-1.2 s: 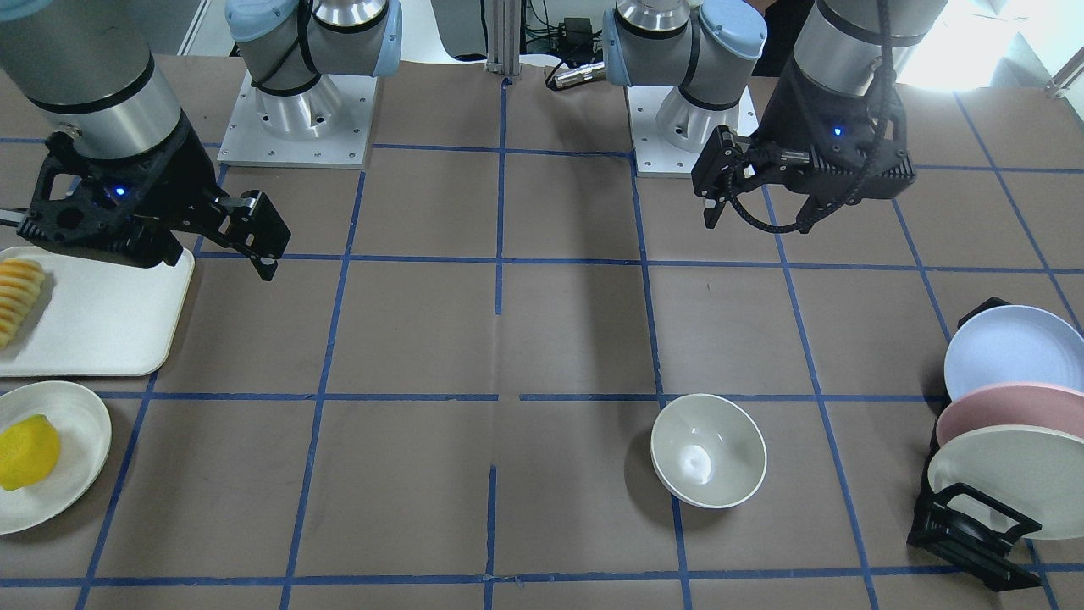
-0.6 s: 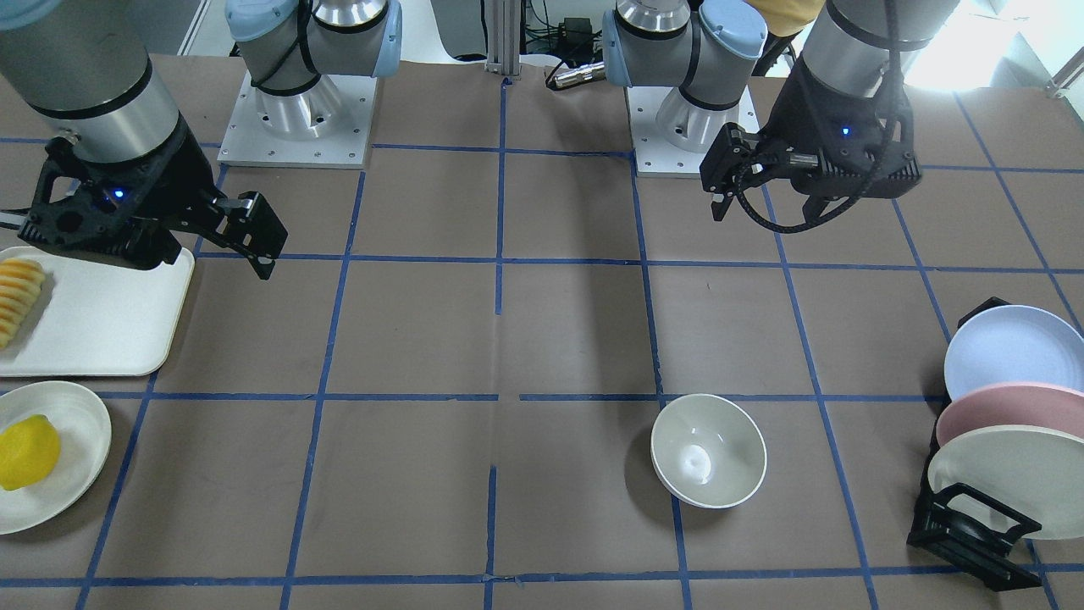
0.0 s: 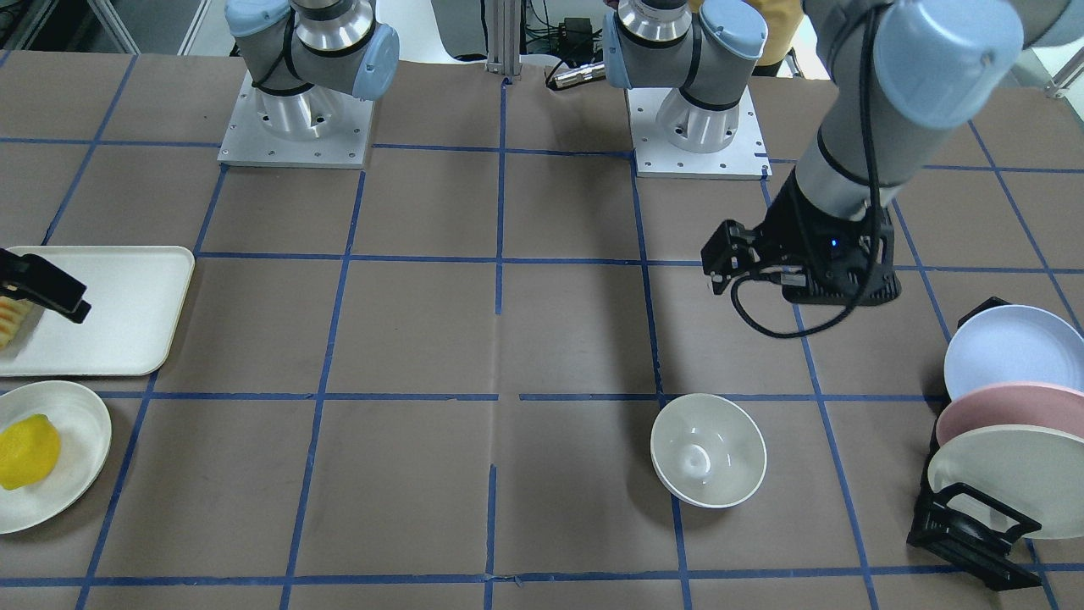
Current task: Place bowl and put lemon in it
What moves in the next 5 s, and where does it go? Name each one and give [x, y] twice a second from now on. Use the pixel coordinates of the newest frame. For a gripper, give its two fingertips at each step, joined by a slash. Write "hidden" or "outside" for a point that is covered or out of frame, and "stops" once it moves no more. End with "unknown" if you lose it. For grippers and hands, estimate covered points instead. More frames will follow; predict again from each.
white bowl: [708, 449] [708, 449] [708, 449] [708, 449] [653, 437] [595, 424] [537, 411] [511, 400] [493, 391] stops
yellow lemon: [27, 452] [27, 452] [27, 452] [27, 452] [23, 435] [20, 417] [16, 398] [50, 377] [114, 362] [247, 369] [339, 379]
robot's left gripper: [795, 290]/[717, 287] [802, 441]/[734, 437] [784, 474]/[721, 465] [766, 471]/[726, 466] [746, 467]/[745, 467] [724, 455]/[724, 455] [593, 419]/[593, 419] [542, 399]/[542, 399] [567, 393]/[533, 391] [684, 354]/[612, 348] [784, 253]/[707, 247]
robot's right gripper: [88, 317]/[10, 297] [25, 395]/outside [22, 454]/outside [52, 451]/outside [64, 457]/outside [52, 459]/[3, 459] [41, 420]/outside [49, 382]/outside [138, 378]/[87, 369] [295, 382]/[246, 372] [428, 366]/[380, 362]

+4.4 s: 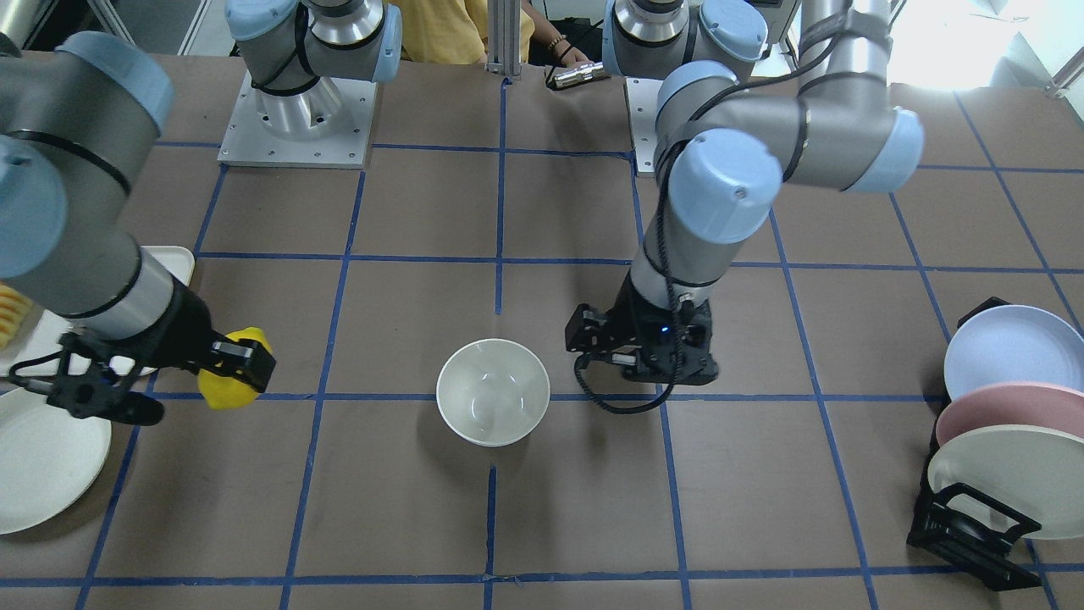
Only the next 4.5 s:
yellow lemon: [234, 368] [327, 377] [420, 387] [490, 395] stops
robot's left gripper: [663, 363]/[592, 358] [780, 263]/[703, 258] [795, 226]/[715, 222] [792, 221]/[711, 216] stops
robot's right gripper: [272, 383]/[223, 373] [413, 366]/[364, 361] [495, 386]/[450, 384] [511, 394]/[468, 394] [512, 404]/[470, 404] [518, 407]/[454, 406] [433, 385]/[359, 379] [278, 288]/[199, 272] [263, 247]/[182, 229] [276, 255]/[191, 239]

